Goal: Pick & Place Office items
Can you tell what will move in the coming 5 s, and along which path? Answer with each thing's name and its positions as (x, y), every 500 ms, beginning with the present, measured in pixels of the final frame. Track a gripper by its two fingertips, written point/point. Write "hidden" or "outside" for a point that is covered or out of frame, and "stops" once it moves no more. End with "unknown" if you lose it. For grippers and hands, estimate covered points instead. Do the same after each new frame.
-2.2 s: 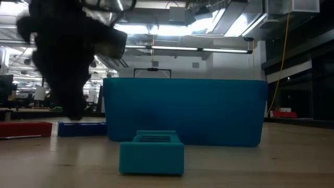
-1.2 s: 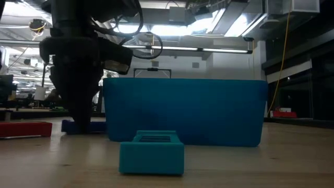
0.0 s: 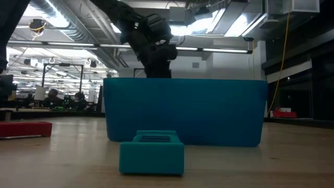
red stapler: (22, 130) (22, 130) (22, 130) (22, 130) (22, 130) (24, 130) (54, 118) (124, 86) hidden hidden hidden
robot's left gripper: (171, 93)/(173, 90) (169, 90)/(172, 86) (105, 58)/(104, 46) (39, 64)/(41, 48) (15, 121)/(17, 120) (24, 136)/(27, 140) (67, 124)/(71, 126) (145, 71)/(150, 68) (171, 82)/(174, 79) (171, 80)/(177, 75) (124, 21)/outside

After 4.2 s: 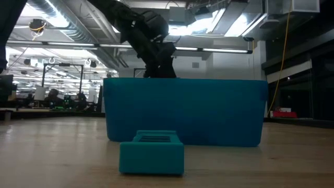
teal digital clock: (152, 152) (152, 152) (152, 152) (152, 152) (152, 152) (152, 152) (152, 152) (152, 152) (120, 131) (95, 115) (95, 115)
robot's left gripper: (172, 88)/(176, 85) (163, 61)/(166, 51) outside (162, 6)/outside (180, 81)/(228, 25) (143, 70)/outside (168, 106)/(239, 47) (143, 131)/(212, 83) (68, 169)/(144, 135) outside (75, 53)/(52, 34)

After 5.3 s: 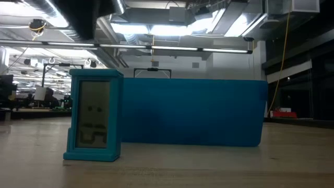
teal digital clock: (95, 115) (95, 115) (95, 115) (96, 114) (95, 114) (132, 81) (177, 36) (166, 43) hidden hidden hidden
robot's left gripper: (85, 41)/outside (106, 60)/(82, 33) (107, 79)/(89, 61) (122, 86)/(115, 76) (122, 91)/(119, 82) (137, 82)/(137, 75) (188, 16)/(191, 12) (176, 55)/(178, 54) (177, 71)/(177, 69) (178, 78)/(179, 76) (178, 60)/(178, 51)

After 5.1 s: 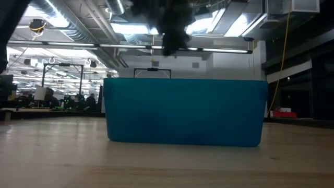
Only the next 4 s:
robot's left gripper: (186, 52)/(187, 43) outside (133, 30)/(132, 28) (103, 52)/(102, 52) (86, 57)/(86, 57) stops
robot's right gripper: outside outside outside outside outside outside outside outside (282, 22)/(260, 38)

